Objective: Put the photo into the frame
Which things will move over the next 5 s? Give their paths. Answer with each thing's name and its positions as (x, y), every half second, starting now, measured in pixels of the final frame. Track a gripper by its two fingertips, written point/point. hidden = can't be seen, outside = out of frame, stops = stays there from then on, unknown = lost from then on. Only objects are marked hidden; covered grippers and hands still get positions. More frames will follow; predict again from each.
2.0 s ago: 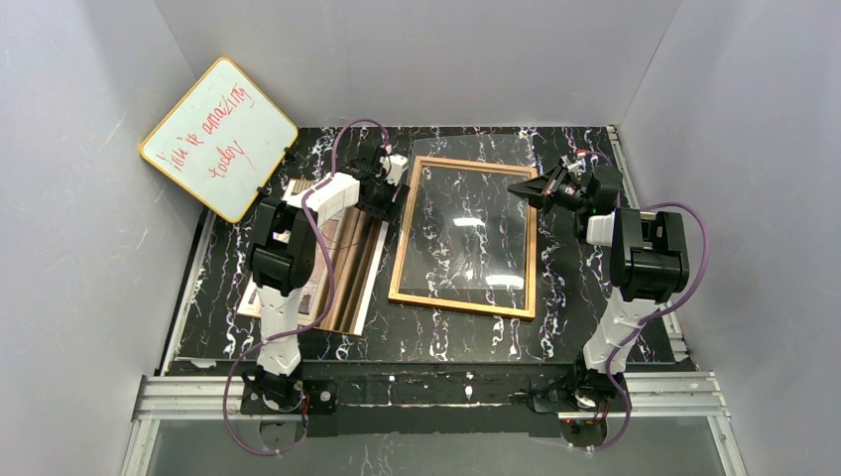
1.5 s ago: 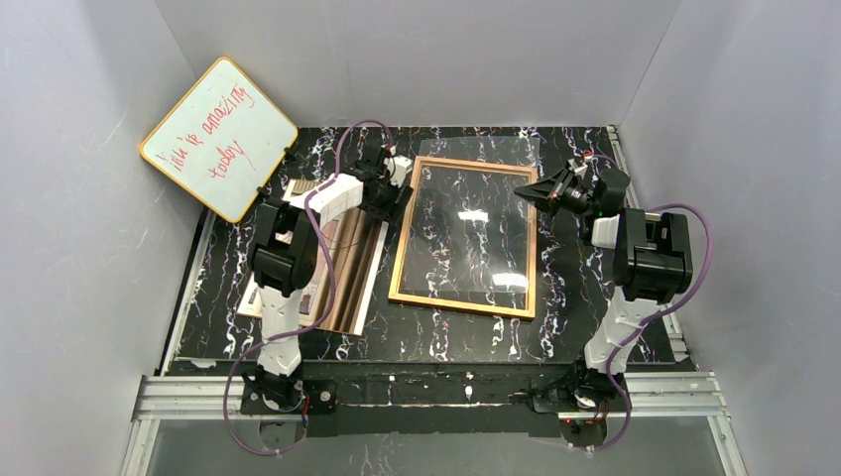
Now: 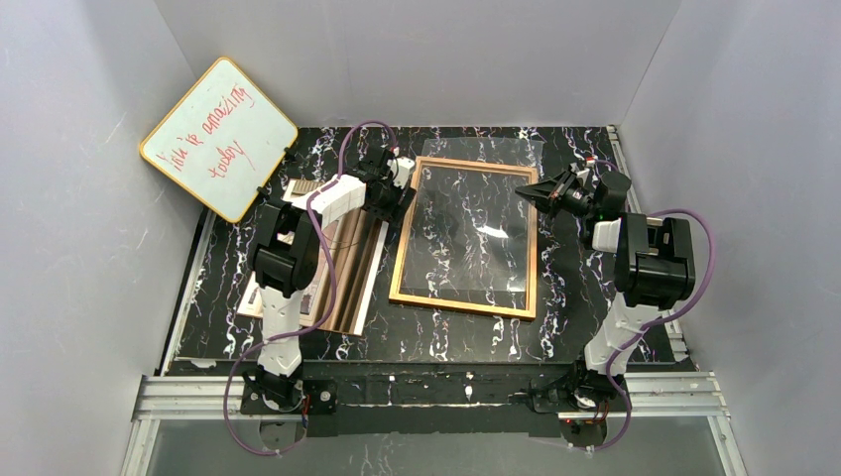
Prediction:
clear plastic sheet: (474, 216) (474, 218) (473, 221) (472, 224) (471, 229) (469, 233) (469, 235) (468, 237) (468, 240) (468, 244) (468, 247)
robot's right gripper: (517, 188)/(517, 188) (518, 187)/(518, 187) (516, 194)/(516, 194) (516, 198)/(516, 198) (515, 203)/(515, 203) (515, 207)/(515, 207) (514, 208)/(514, 208) (514, 214)/(514, 214) (514, 221)/(514, 221) (514, 221)/(514, 221) (514, 229)/(514, 229)

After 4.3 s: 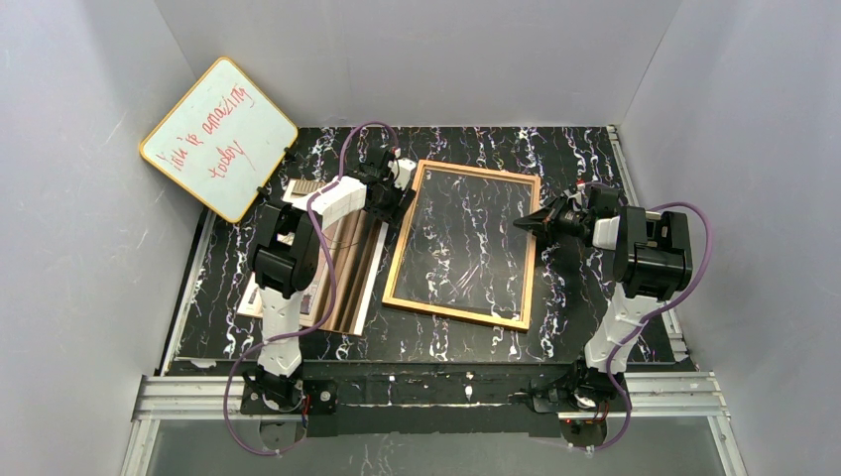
robot's right gripper: (514, 222)/(514, 222) (515, 225)/(515, 225) (513, 225)/(513, 225) (510, 219)/(510, 219) (506, 210)/(506, 210) (499, 212)/(499, 212) (507, 222)/(507, 223) (505, 231)/(505, 232) (504, 235)/(507, 242) (503, 230)/(509, 242) (497, 222)/(501, 234)

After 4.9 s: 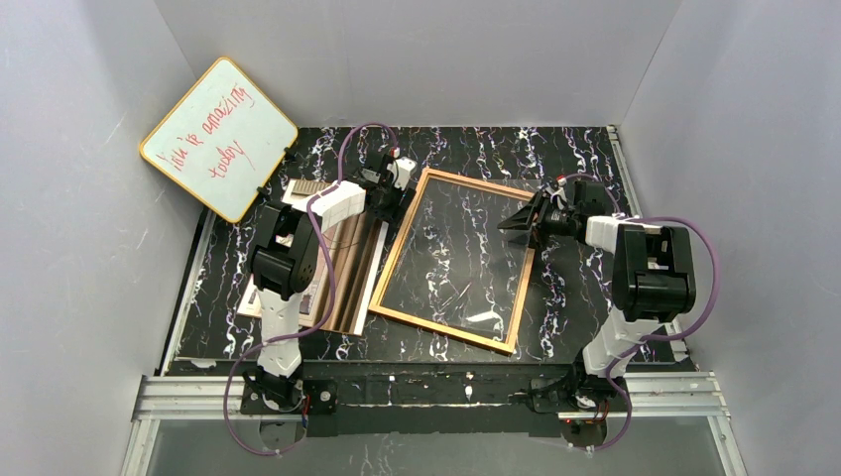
clear plastic sheet: (464, 252) (464, 247) (464, 245) (464, 251) (464, 253) (465, 249) (469, 225) (479, 193) (490, 145) (502, 103) (512, 92)
robot's left gripper: (385, 214)/(402, 222) (388, 215)/(402, 221) (388, 217)/(402, 224) (387, 218)/(402, 225) (388, 219)/(402, 226) (389, 219)/(403, 226) (391, 219)/(410, 227) (377, 187)/(403, 203) (379, 167)/(404, 200) (379, 197)/(409, 211) (397, 195)/(420, 193)
robot's right gripper: (498, 224)/(503, 236) (497, 217)/(497, 223) (495, 217)/(495, 223) (494, 209)/(501, 230) (497, 222)/(513, 245) (497, 214)/(504, 227) (497, 208)/(497, 208) (502, 176)/(502, 176) (514, 140)/(514, 140) (525, 131)/(525, 131) (537, 118)/(537, 118)

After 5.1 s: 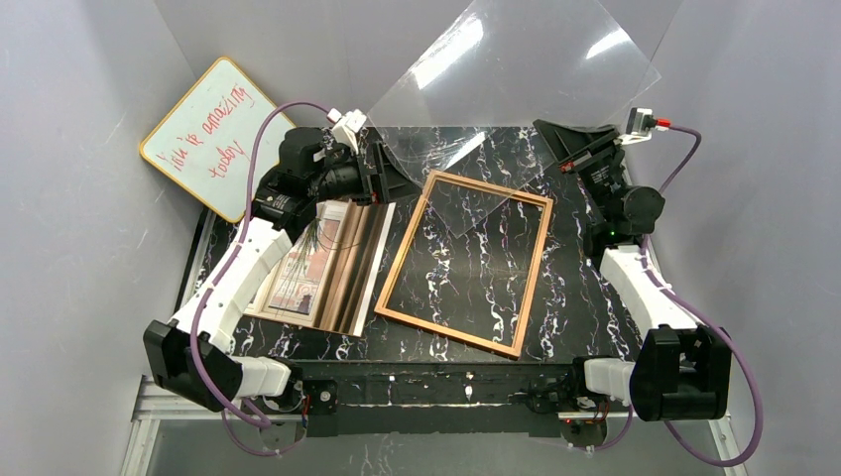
clear plastic sheet: (513, 91) (508, 89) (495, 85) (456, 78) (432, 109) (445, 194) (446, 202) (446, 197) (451, 196) (457, 195) (467, 245)
robot's left gripper: (399, 191)/(420, 187) (411, 177)/(422, 167) (432, 176)/(439, 170) (434, 158)/(434, 158) (399, 116)/(399, 117) (389, 189)/(389, 189) (388, 183)/(388, 183) (394, 162)/(394, 162) (395, 158)/(395, 158) (392, 83)/(416, 127) (362, 161)/(388, 184)
robot's right gripper: (539, 119)/(539, 119) (543, 118)/(543, 118) (535, 113)/(535, 113) (528, 118)/(523, 120) (493, 197)/(497, 201) (496, 213)/(512, 197) (491, 241)/(504, 219) (490, 222)/(507, 201) (482, 210)/(486, 201) (480, 194)/(480, 194) (494, 235)/(494, 235)

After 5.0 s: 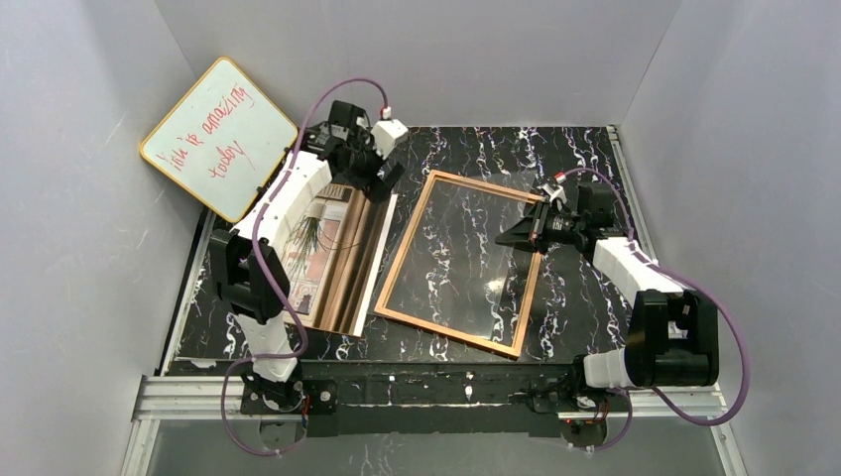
wooden picture frame: (469, 259) (469, 259) (469, 259) (469, 259) (469, 259) (469, 259) (469, 259) (467, 254) (459, 235) (454, 240) (444, 241)
clear plastic sheet: (468, 250) (473, 249) (472, 250) (473, 251) (473, 251) (474, 251) (474, 251) (471, 246) (465, 225) (462, 228) (455, 230)
robot's left gripper: (364, 175)/(389, 197) (376, 217)/(398, 235) (385, 229)/(405, 241) (391, 217)/(409, 230) (393, 221)/(407, 231) (394, 223)/(407, 233) (396, 226)/(408, 236) (399, 230)/(408, 236) (391, 223)/(401, 229) (391, 231)/(396, 233) (383, 222)/(388, 223)
robot's right gripper: (496, 239)/(496, 239) (508, 242)/(508, 242) (508, 242)/(508, 242) (513, 243)/(513, 243) (515, 245)/(515, 245) (516, 245)/(516, 245) (517, 244)/(517, 244) (512, 236)/(512, 236) (502, 211)/(502, 211) (500, 216)/(500, 216) (500, 218)/(500, 218)

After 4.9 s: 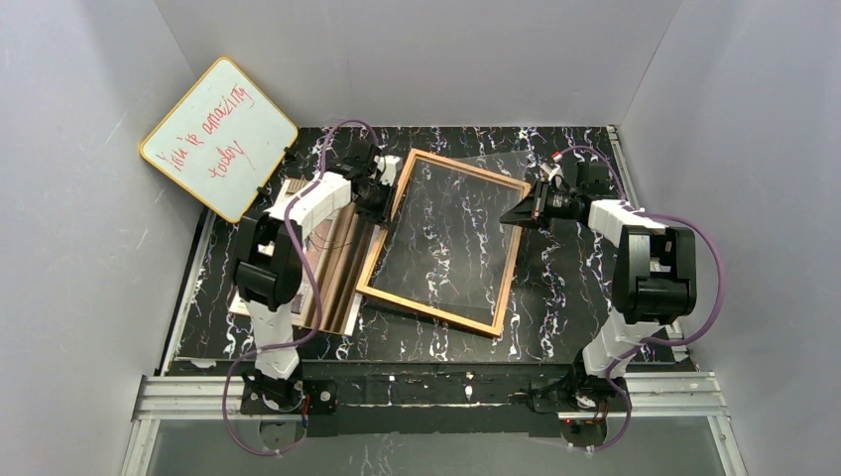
wooden picture frame: (449, 239) (404, 250) (401, 256) stops
clear plastic sheet: (460, 229) (423, 237) (412, 217) (402, 211) (399, 229) (398, 234) (398, 238) (399, 242) stops
robot's left gripper: (385, 224)/(389, 225) (341, 237)/(345, 237) (317, 243)/(347, 238) (304, 217)/(327, 213) (306, 230)/(324, 227) (309, 239)/(322, 237) (310, 245)/(322, 243) (311, 246)/(323, 245) (318, 251)/(327, 251) (322, 257)/(329, 257) (323, 258)/(329, 258)
robot's right gripper: (500, 219)/(500, 219) (471, 218)/(471, 218) (463, 200)/(463, 200) (432, 188)/(432, 188) (431, 201)/(431, 201) (434, 216)/(434, 216) (431, 217)/(431, 217) (433, 224)/(433, 224) stops

